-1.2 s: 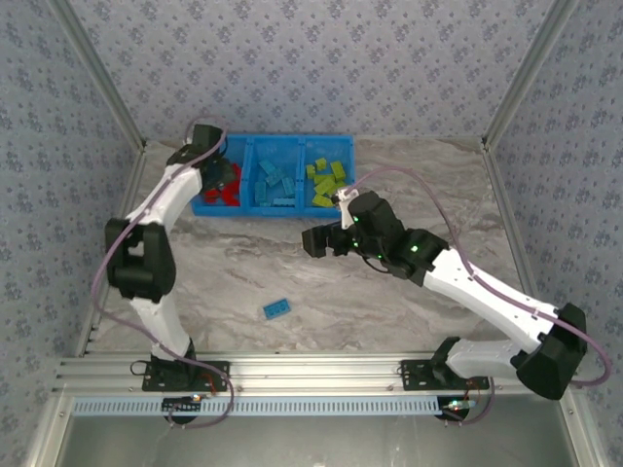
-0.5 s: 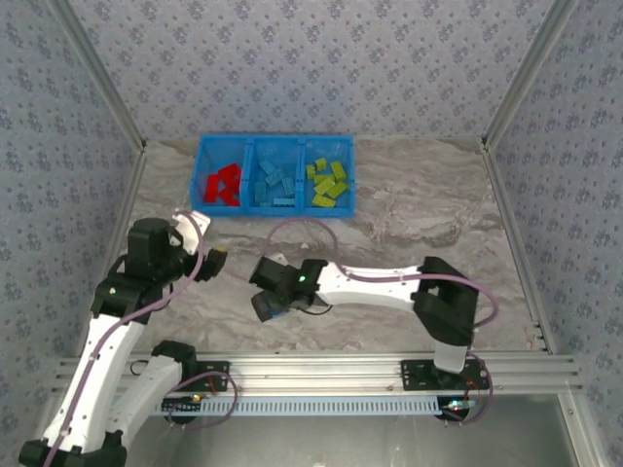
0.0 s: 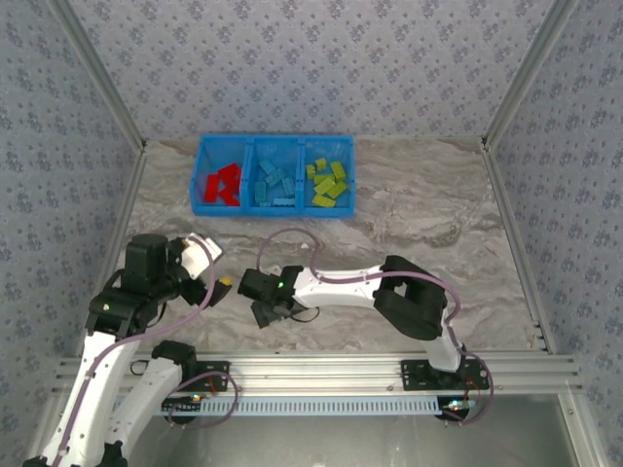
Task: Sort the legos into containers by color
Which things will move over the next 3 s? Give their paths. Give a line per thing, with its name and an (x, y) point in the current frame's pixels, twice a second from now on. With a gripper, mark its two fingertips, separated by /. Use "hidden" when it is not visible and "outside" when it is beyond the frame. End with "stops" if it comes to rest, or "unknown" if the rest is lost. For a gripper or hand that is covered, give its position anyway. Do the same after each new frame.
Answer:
robot's left gripper: (199, 250)/(227, 278) (215, 256)/(238, 289) (234, 241)/(258, 264) (226, 234)/(253, 254) (207, 237)/(240, 242) (172, 250)/(208, 244) (177, 233)/(210, 230)
robot's right gripper: (267, 314)/(295, 302) (284, 291)/(303, 285) (284, 190)/(303, 184) (266, 175)/(290, 163) (297, 173)/(329, 159) (406, 226)/(443, 226) (423, 233)/(456, 238)

